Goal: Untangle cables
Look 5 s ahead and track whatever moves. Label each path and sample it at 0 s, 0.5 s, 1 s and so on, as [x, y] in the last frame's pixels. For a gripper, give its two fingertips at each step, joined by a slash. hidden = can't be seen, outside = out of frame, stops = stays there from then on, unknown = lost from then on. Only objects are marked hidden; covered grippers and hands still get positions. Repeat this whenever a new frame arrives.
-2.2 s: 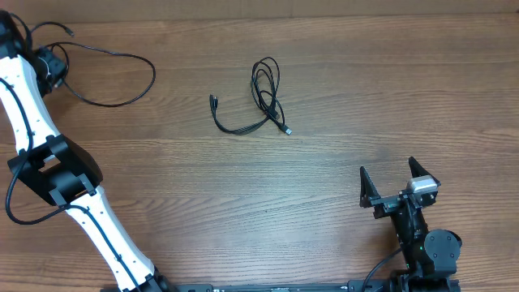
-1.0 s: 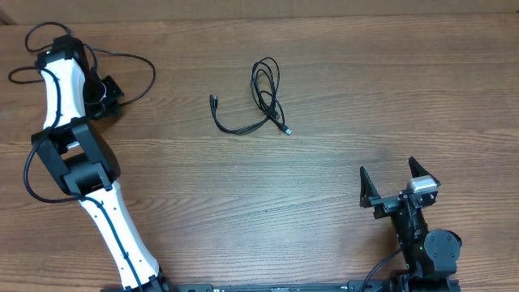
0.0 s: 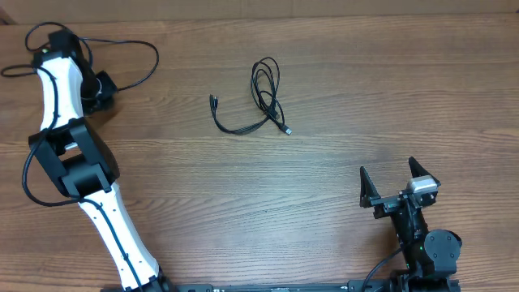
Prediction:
robot's left gripper: [110, 106]/[112, 104] [166, 84]/[185, 62] [224, 91]/[253, 78] [225, 94]/[273, 101] [226, 132]/[273, 135] [240, 137]/[282, 137] [242, 142]/[283, 143] [239, 142]/[280, 144] [250, 105]/[290, 104] [260, 117]/[288, 108] [272, 113]/[284, 109]

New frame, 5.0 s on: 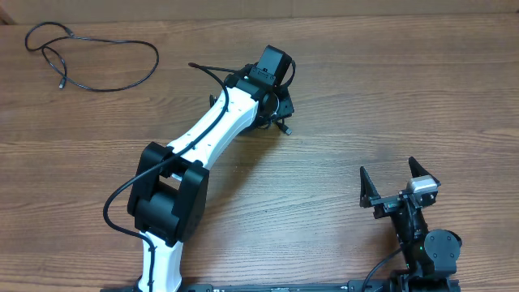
thin black USB cable: [259, 101] [259, 101] [270, 106] [287, 131] [270, 137] [260, 153] [259, 162] stops
short black USB cable: [256, 104] [257, 105] [256, 95] [226, 114] [172, 123] [161, 155] [170, 174] stops
robot's left gripper: [272, 113]/[284, 109] [285, 113]/[285, 112] [272, 52]/[272, 52] [214, 74]/[214, 74] [157, 52]/[157, 52] [137, 118]/[137, 118] [170, 126]/[170, 126] [167, 135]/[168, 135] [159, 134]/[171, 129] [179, 143]/[207, 136] [206, 153]/[232, 148]

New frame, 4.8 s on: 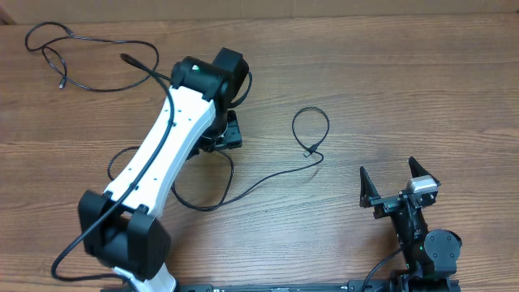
robot's left gripper: [199, 152]/[226, 147] [215, 157]/[249, 152] [217, 158]/[257, 154] [195, 145]/[241, 141] [175, 146]/[223, 141] [191, 149]/[233, 138] [206, 158]/[245, 147] [213, 162]/[248, 152] [212, 155]/[244, 145] [211, 148]/[239, 138] [212, 157]/[240, 147]

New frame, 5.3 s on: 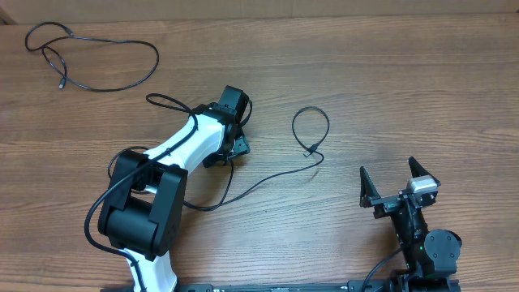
thin black USB cable: [260, 165] [265, 160] [277, 143] [290, 127] [268, 142] [265, 157] [264, 161] [262, 166] [259, 172] stops
short black USB cable: [170, 174] [177, 163] [201, 128] [224, 93] [181, 111] [177, 124] [187, 127] [209, 130] [231, 133] [222, 135] [187, 135]
robot's left gripper: [212, 158]/[236, 149] [222, 153]/[224, 152] [222, 124]/[223, 123] [212, 68]/[212, 68] [157, 81]/[157, 80] [170, 97]/[170, 97] [178, 109]/[178, 109] [209, 134]/[209, 134] [233, 113]/[233, 113] [210, 89]/[211, 89] [170, 91]/[170, 91]

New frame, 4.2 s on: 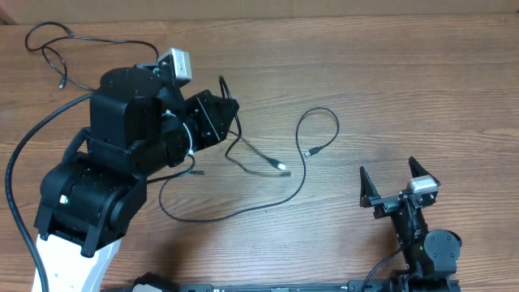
short black USB cable: [241, 135] [206, 135] [170, 135] [141, 135] [105, 144] [97, 154] [84, 153] [75, 149] [71, 148] [68, 148] [65, 149]
robot's left gripper: [233, 102]/[233, 101] [186, 88]/[186, 88] [162, 88]/[163, 88] [110, 87]/[110, 87] [64, 103]/[65, 103] [49, 133]/[49, 132] [17, 135]/[17, 135] [17, 121]/[17, 121] [5, 100]/[17, 92] [26, 125]/[55, 100] [29, 131]/[60, 104]

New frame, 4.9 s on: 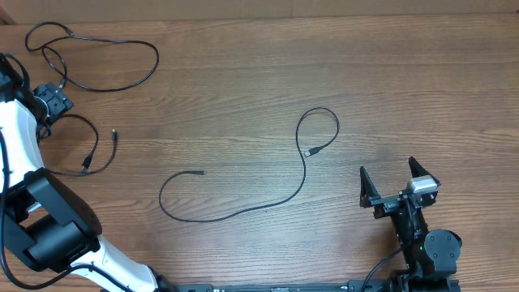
short black USB cable: [65, 148] [64, 149] [63, 150] [62, 151] [62, 151] [53, 156] [50, 167] [54, 172] stops
robot's left gripper: [36, 126]/[61, 104] outside/[30, 136] [4, 181]/[31, 147] [50, 140]/[60, 128] [43, 137]/[48, 132] [5, 185]/[7, 182] [15, 171]/[15, 167] [53, 144]/[58, 132] [65, 159]/[89, 127] [76, 171]/[100, 138] [70, 190]/[92, 155]

